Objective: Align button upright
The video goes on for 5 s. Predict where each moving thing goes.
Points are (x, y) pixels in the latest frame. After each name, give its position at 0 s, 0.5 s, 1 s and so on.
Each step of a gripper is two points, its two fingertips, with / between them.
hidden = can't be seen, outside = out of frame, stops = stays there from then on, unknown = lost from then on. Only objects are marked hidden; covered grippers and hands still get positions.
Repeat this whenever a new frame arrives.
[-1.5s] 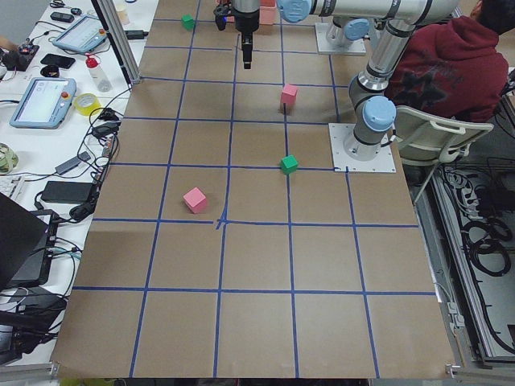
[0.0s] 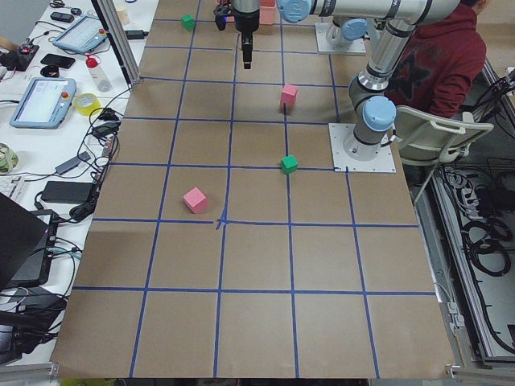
robot's right gripper: (238, 3)/outside outside outside outside (243, 11)/(247, 3) (245, 15)/(248, 8) (246, 11)/(246, 10) outside outside outside (241, 0)/outside

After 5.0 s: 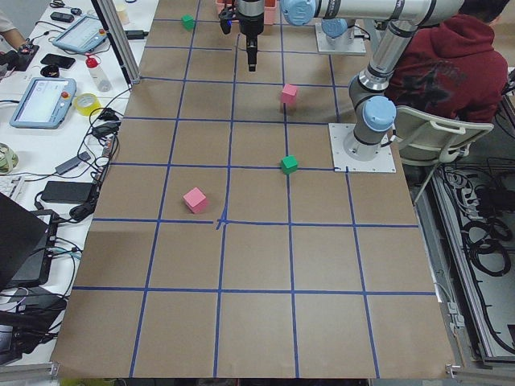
robot's right gripper: (241, 0)/outside (239, 2)/outside outside outside (245, 6)/outside (244, 12)/(248, 5) (248, 18)/(252, 11) (249, 18)/(251, 14) (244, 4)/outside outside (226, 10)/(228, 6)

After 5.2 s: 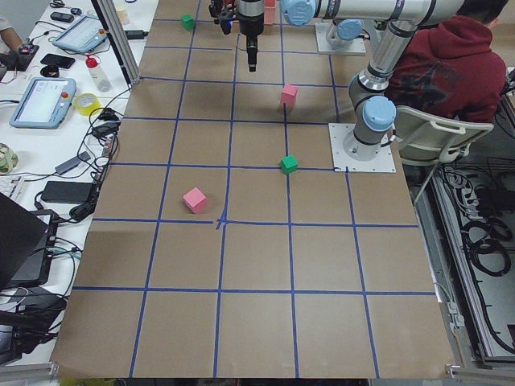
black button with yellow cap: hidden (212, 54) (212, 69) (214, 76) (216, 81) stops
robot's right gripper: (217, 27)/(220, 23) (208, 55)/(211, 52) (206, 74)/(209, 70) (211, 84)/(214, 80) (211, 86)/(214, 82) (210, 80)/(214, 71) (220, 54)/(221, 44) (229, 23)/(228, 14) (234, 6)/outside (234, 1)/outside (234, 6)/outside

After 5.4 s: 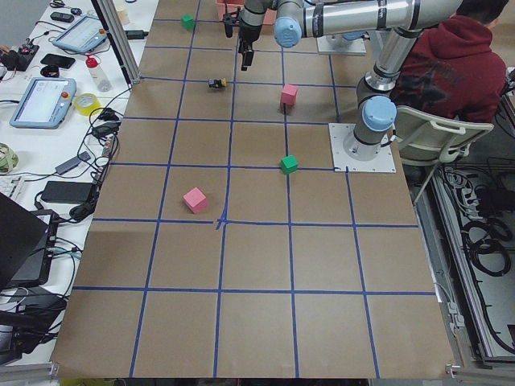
black button with yellow cap: (217, 83) (217, 83) (217, 83) (217, 83) (217, 83) (217, 83) (217, 83) (217, 83) (217, 83) (214, 81) (209, 76)
robot's left gripper: (244, 71)/(241, 55) (241, 77)/(237, 62) (239, 80)/(235, 65) (236, 84)/(233, 69) (234, 87)/(231, 73) (226, 85)/(225, 72) (224, 87)/(225, 74) (223, 88)/(223, 78) (221, 88)/(222, 81) (218, 83)/(218, 78) (213, 79)/(213, 73)

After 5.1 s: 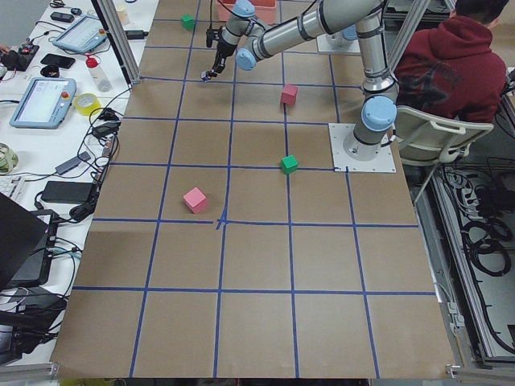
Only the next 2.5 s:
black button with yellow cap: (208, 75) (222, 76) (225, 76) stops
robot's left gripper: (214, 77)/(214, 71) (228, 74)/(226, 68) (232, 74)/(228, 68) (232, 74)/(228, 69) (233, 76)/(228, 71) (229, 76)/(218, 64)

